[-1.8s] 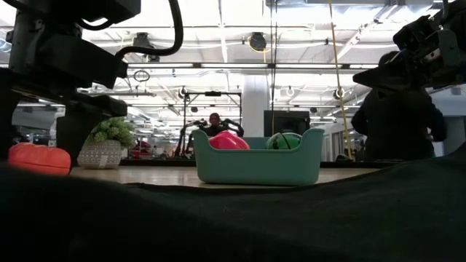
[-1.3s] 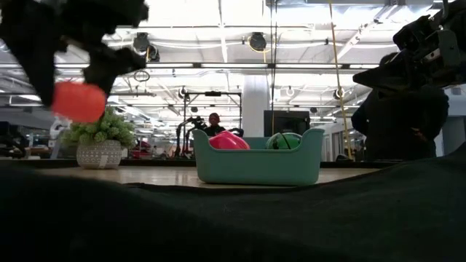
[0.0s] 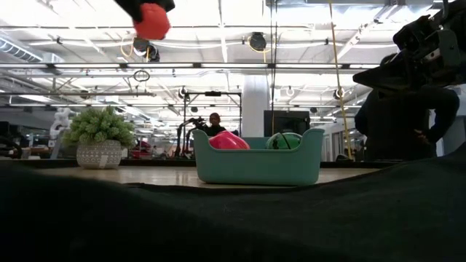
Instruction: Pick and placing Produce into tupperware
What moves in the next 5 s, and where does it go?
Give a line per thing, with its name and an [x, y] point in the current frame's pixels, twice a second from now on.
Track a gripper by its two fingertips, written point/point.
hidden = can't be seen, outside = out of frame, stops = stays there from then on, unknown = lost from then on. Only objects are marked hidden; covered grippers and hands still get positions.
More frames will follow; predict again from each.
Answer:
orange toy pumpkin: [151, 21] [201, 7] [213, 1] [240, 11] [258, 81] [261, 87] [267, 113] [266, 119] [263, 127] [260, 130] [261, 136]
green toy watermelon: [285, 150] [285, 150] [285, 150] [285, 150] [285, 150] [285, 150] [287, 150] [287, 150] [290, 149] [291, 149] [296, 142]
robot's left gripper: [161, 39]/[141, 25] [207, 22]/[203, 5] [220, 13]/outside [245, 25]/[240, 3] [263, 93]/[257, 79] [271, 103]/[256, 91] [277, 128]/[266, 123] [273, 131]/[260, 127] [269, 139]/[256, 138] [268, 140]/[252, 141] [269, 139]/[252, 142]

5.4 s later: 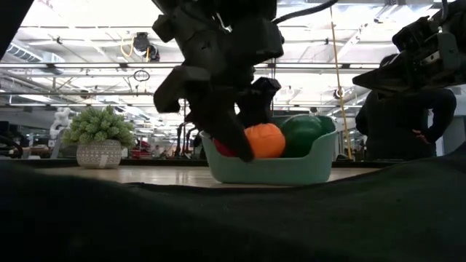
teal plastic tub: [269, 153] [264, 155] [259, 158] stops
green toy watermelon: [301, 135] [294, 142] [286, 149] stops
robot's left gripper: [273, 151]/[249, 160] [270, 160]/[246, 170] [277, 147]/[255, 158] [284, 123]/[264, 133] [263, 58]/[249, 60] [230, 33]/[230, 33] [212, 3]/[212, 3] [214, 9]/[214, 9] outside [164, 30]/[164, 30] [166, 85]/[166, 85]
robot's right gripper: [355, 86]/[355, 86] [354, 86]/[354, 86] [354, 86]/[354, 86] [354, 86]/[354, 86] [354, 88]/[354, 88] [353, 82]/[353, 82] [352, 74]/[352, 74] [352, 74]/[352, 74] [352, 74]/[352, 74] [352, 72]/[352, 72] [349, 86]/[349, 86]

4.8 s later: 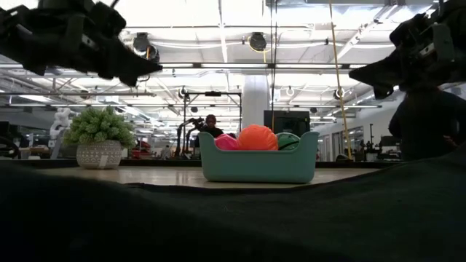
orange toy pumpkin: [257, 143] [257, 143] [257, 143] [257, 143] [258, 143] [268, 150] [275, 154] stops
teal plastic tub: [258, 159] [258, 159] [258, 159] [258, 159] [260, 159] [266, 159] stops
robot's left gripper: [161, 64]/[161, 64] [172, 111]/[172, 111] [185, 127]/[185, 127] [189, 140]/[189, 140] [202, 147]/[202, 147] [205, 139]/[205, 139] [203, 147]/[203, 147] [195, 107]/[195, 107] [179, 63]/[179, 63] [146, 46]/[146, 46] [148, 59]/[148, 59]
robot's right gripper: [351, 78]/[351, 78] [350, 96]/[350, 96] [346, 98]/[346, 98] [340, 99]/[340, 99] [340, 99]/[340, 99] [340, 99]/[340, 99] [340, 98]/[340, 98] [340, 92]/[340, 92] [342, 80]/[342, 80] [343, 73]/[342, 73] [339, 76]/[339, 76]

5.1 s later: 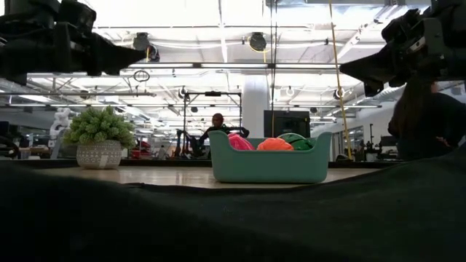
robot's left gripper: [146, 55]/[146, 55] [140, 49]/[140, 49] [133, 51]/[133, 51] [123, 68]/[123, 68] [112, 68]/[112, 68] [108, 68]/[108, 68] [110, 55]/[110, 55] [112, 59]/[112, 59] [114, 59]/[114, 59] [120, 69]/[119, 69] [121, 70]/[120, 69]
robot's right gripper: [339, 73]/[339, 73] [343, 67]/[343, 67] [345, 66]/[345, 66] [352, 56]/[352, 56] [358, 44]/[358, 44] [364, 42]/[364, 42] [364, 42]/[364, 42] [364, 46]/[364, 46] [361, 54]/[361, 54] stops

